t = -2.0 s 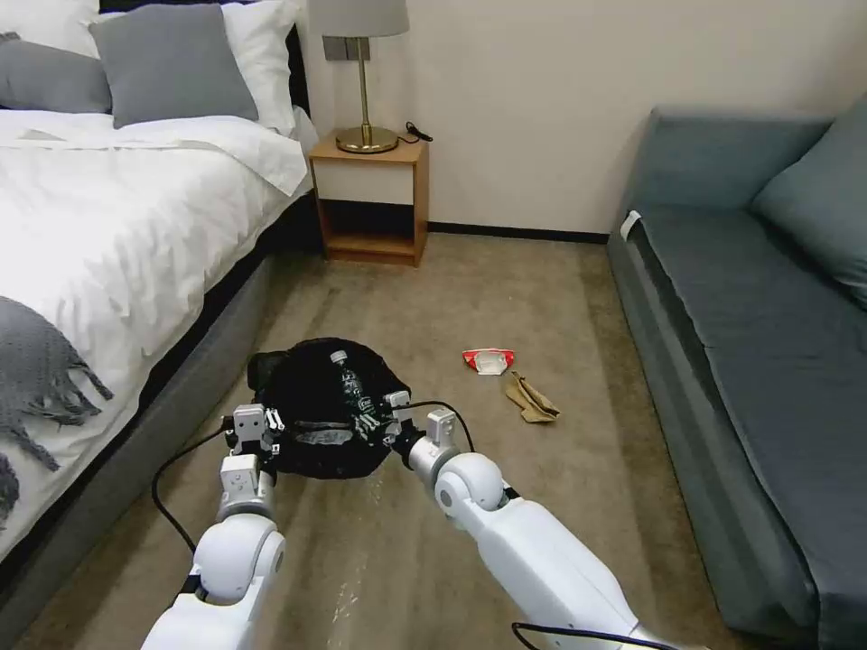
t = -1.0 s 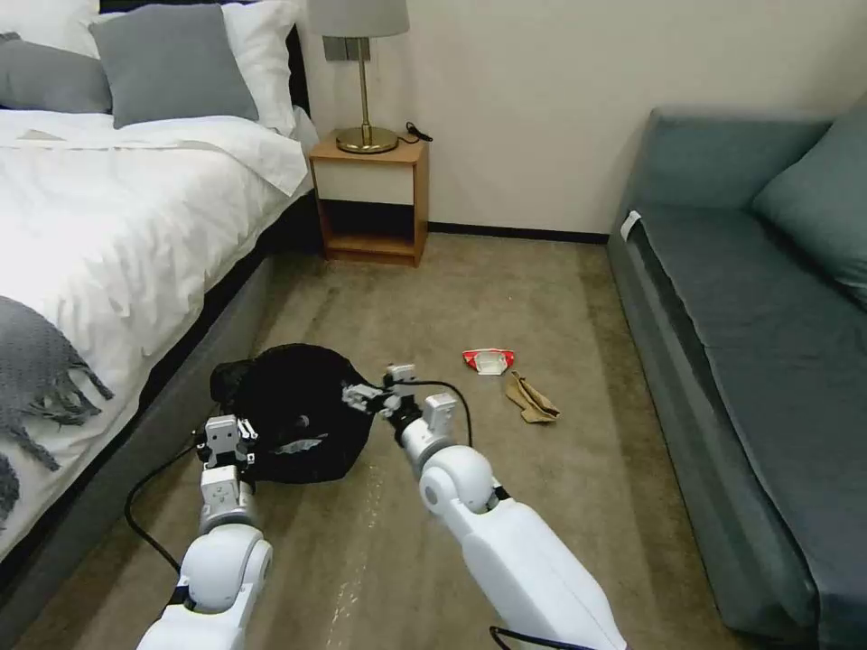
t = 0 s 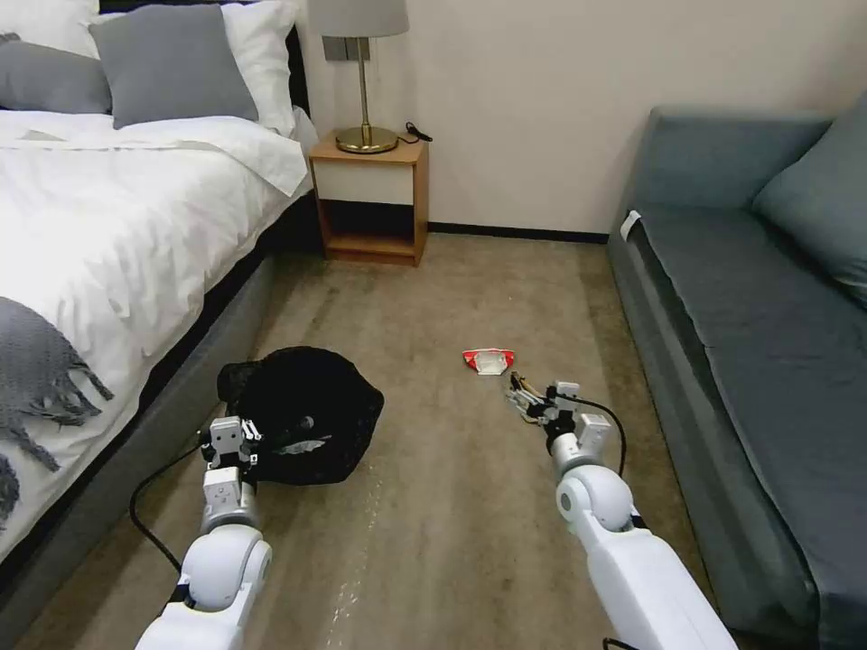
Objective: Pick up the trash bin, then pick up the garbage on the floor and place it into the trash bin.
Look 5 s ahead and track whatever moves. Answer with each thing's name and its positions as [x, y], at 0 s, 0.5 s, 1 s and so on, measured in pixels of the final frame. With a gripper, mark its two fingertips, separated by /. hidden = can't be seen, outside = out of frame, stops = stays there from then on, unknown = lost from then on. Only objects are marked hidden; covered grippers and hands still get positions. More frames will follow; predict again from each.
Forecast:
trash bin with black liner: [305, 416] [308, 421] [312, 425] [312, 427] [313, 429] [313, 430] [315, 431] [317, 435] [316, 438] [316, 440] [319, 445]
clear plastic bottle: [297, 433] [301, 437] [305, 441] [306, 443] [306, 445] [307, 445] [309, 446] [312, 449] [312, 451] [312, 453] [315, 458]
crumpled brown paper: [531, 399] [531, 399] [531, 399] [539, 431] [550, 467] [563, 516] [574, 560] [578, 578] stops
red and white wrapper: [489, 360] [489, 360] [490, 362] [495, 385] [500, 414] [506, 451] [511, 485] [513, 498] stops
robot's left gripper: [236, 405]/[238, 405] [238, 411]/[240, 410] [243, 415]/[245, 415] [245, 414]/[248, 414] [246, 418]/[248, 418] [246, 420]/[248, 420] [248, 420]/[250, 420] [248, 422]/[250, 421] [252, 422]/[254, 422] stops
robot's right gripper: [559, 384]/[513, 378] [586, 408]/[540, 401] [594, 409]/[548, 403] [600, 408]/[554, 401] [601, 412]/[555, 405] [600, 416]/[554, 409] [600, 419]/[554, 414] [596, 420]/[550, 418] [596, 419]/[552, 428] [570, 478]/[527, 493] [582, 526]/[538, 545]

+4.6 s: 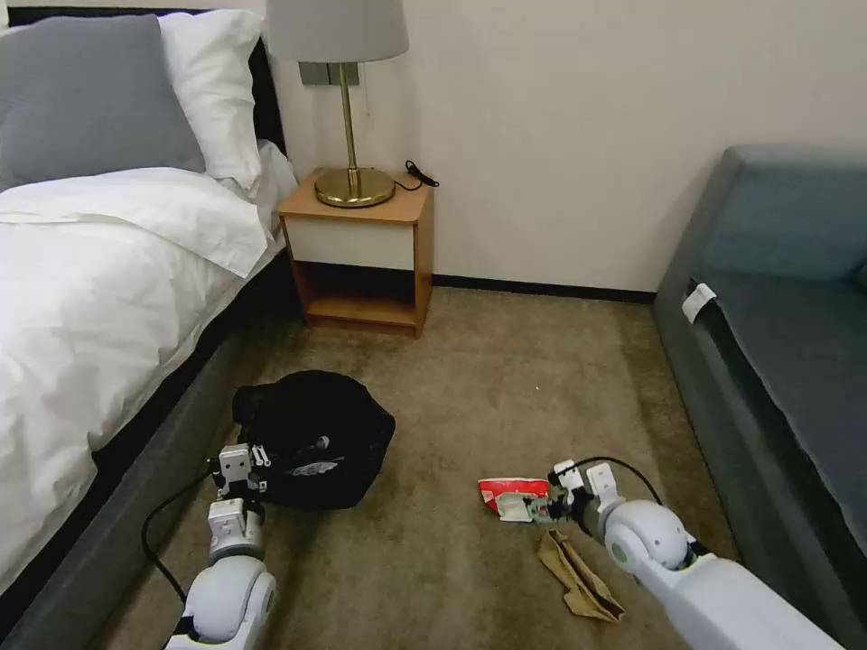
trash bin with black liner: [316, 440] [320, 446] [324, 452] [327, 456] [327, 458] [331, 461] [345, 471] [357, 477] [368, 484] [376, 478] [374, 473]
clear plastic bottle: [312, 454] [315, 459] [319, 464] [321, 467] [322, 468] [325, 470] [340, 479] [352, 486] [363, 492] [368, 488] [370, 485]
crumpled brown paper: [578, 578] [578, 576] [577, 574] [577, 569] [575, 558] [565, 532] [516, 444] [464, 455] [413, 466] [397, 465] [393, 467]
robot's left gripper: [249, 429]/[251, 429] [256, 431]/[258, 431] [262, 439]/[264, 439] [261, 443]/[263, 443] [258, 444]/[260, 444] [260, 446]/[262, 446] [273, 457]/[275, 457] [292, 468]/[293, 467] [303, 466]/[305, 466] [309, 462]/[311, 461] [311, 459]/[313, 459]
robot's right gripper: [570, 490]/[526, 506] [585, 533]/[541, 552] [596, 548]/[553, 566] [586, 548]/[557, 560] [572, 551]/[567, 553] [562, 509]/[562, 509] [523, 429]/[523, 429] [465, 400]/[465, 400] [411, 444]/[411, 444] [398, 449]/[398, 449] [427, 445]/[412, 463]

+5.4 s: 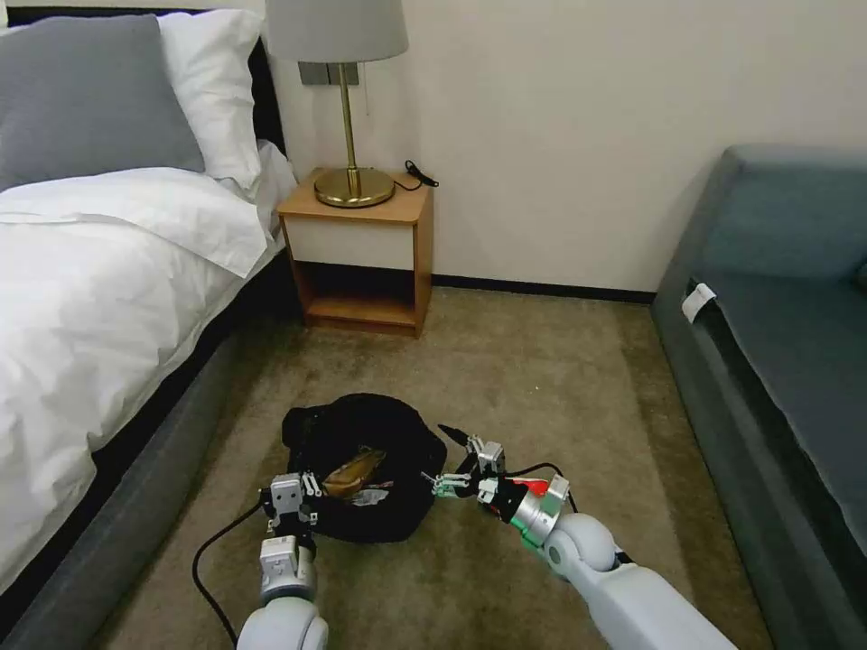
trash bin with black liner: [364, 469] [355, 472] [346, 474] [344, 472] [342, 471] [341, 471] [343, 471] [343, 471] [340, 470] [338, 467] [337, 460]
crumpled brown paper: [352, 474] [343, 477] [336, 479] [333, 478] [331, 477] [331, 477] [333, 477] [333, 477] [331, 475] [328, 472] [328, 466]
red and white wrapper: [513, 498] [513, 498] [513, 498] [513, 497] [513, 496] [513, 496] [520, 496] [523, 473] [521, 406] [491, 357] [424, 362]
robot's left gripper: [299, 455]/[301, 454] [284, 459]/[286, 458] [278, 462]/[280, 461] [278, 457]/[280, 457] [273, 460]/[275, 459] [273, 460]/[275, 460] [275, 460]/[277, 460] [274, 461]/[276, 460] [275, 463]/[277, 462] [269, 457]/[271, 457] [269, 449]/[272, 449]
robot's right gripper: [440, 430]/[412, 461] [482, 445]/[456, 483] [513, 458]/[494, 498] [514, 470]/[498, 511] [520, 467]/[506, 507] [525, 477]/[514, 514] [525, 496]/[521, 510] [525, 484]/[525, 484] [539, 406]/[539, 406] [492, 362]/[492, 363] [423, 370]/[423, 370]

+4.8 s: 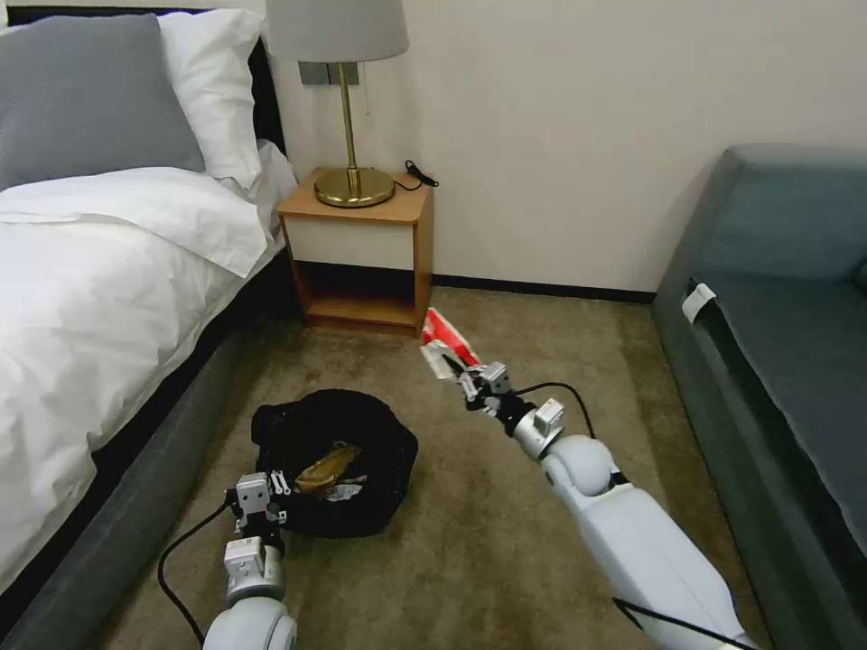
trash bin with black liner: [336, 464] [337, 454] [345, 451] [347, 451] [347, 452] [347, 452] [349, 452] [350, 447] [351, 442] [354, 427] [361, 395]
crumpled brown paper: [327, 469] [329, 462] [334, 460] [335, 459] [335, 459] [336, 459] [339, 459] [339, 453] [340, 448] [348, 437] [366, 411]
red and white wrapper: [448, 344] [387, 390] [372, 426] [369, 438] [366, 449] [363, 460] [364, 471] [366, 465] [368, 459] [374, 443] [387, 405]
robot's left gripper: [268, 453]/[270, 452] [273, 442]/[275, 442] [280, 436]/[282, 436] [280, 436]/[282, 436] [280, 436]/[282, 436] [281, 439]/[283, 439] [283, 439]/[285, 439] [285, 437]/[287, 436] [284, 438]/[287, 438] [283, 421]/[285, 421] [308, 386]/[309, 385]
robot's right gripper: [447, 358]/[446, 359] [387, 405]/[387, 405] [371, 439]/[370, 439] [369, 448]/[369, 448] [383, 437]/[369, 453] [399, 423]/[365, 460] [408, 414]/[371, 453] [458, 389]/[420, 420] [535, 381]/[493, 396] [568, 406]/[525, 415] [573, 414]/[530, 421]

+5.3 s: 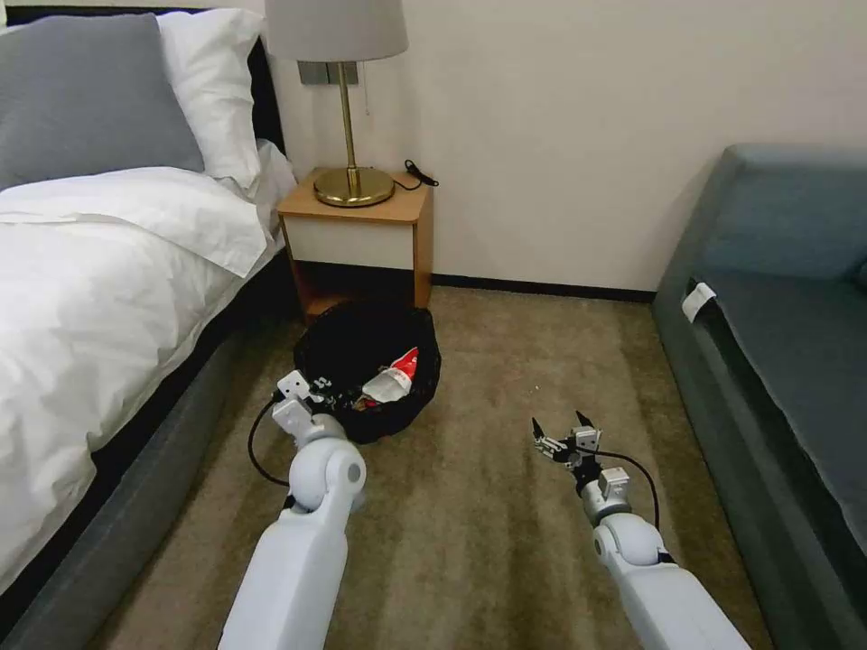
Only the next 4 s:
crumpled brown paper: [375, 389] [383, 368] [381, 369] [376, 374] [370, 372] [367, 363] stops
red and white wrapper: [392, 378] [395, 355] [390, 358] [383, 366] [376, 365] [371, 356] stops
robot's left gripper: [312, 378]/[313, 377] [330, 360]/[331, 359] [323, 388]/[324, 386] [323, 400]/[330, 392] [314, 403]/[337, 377] [300, 380]/[337, 349] [283, 364]/[334, 349] [276, 376]/[335, 373] [287, 401]/[349, 407]
robot's right gripper: [579, 415]/[535, 422] [579, 422]/[536, 428] [579, 421]/[536, 428] [573, 424]/[531, 432] [568, 425]/[526, 434] [568, 418]/[525, 426] [584, 413]/[538, 414] [593, 421]/[544, 416] [596, 426]/[548, 415]

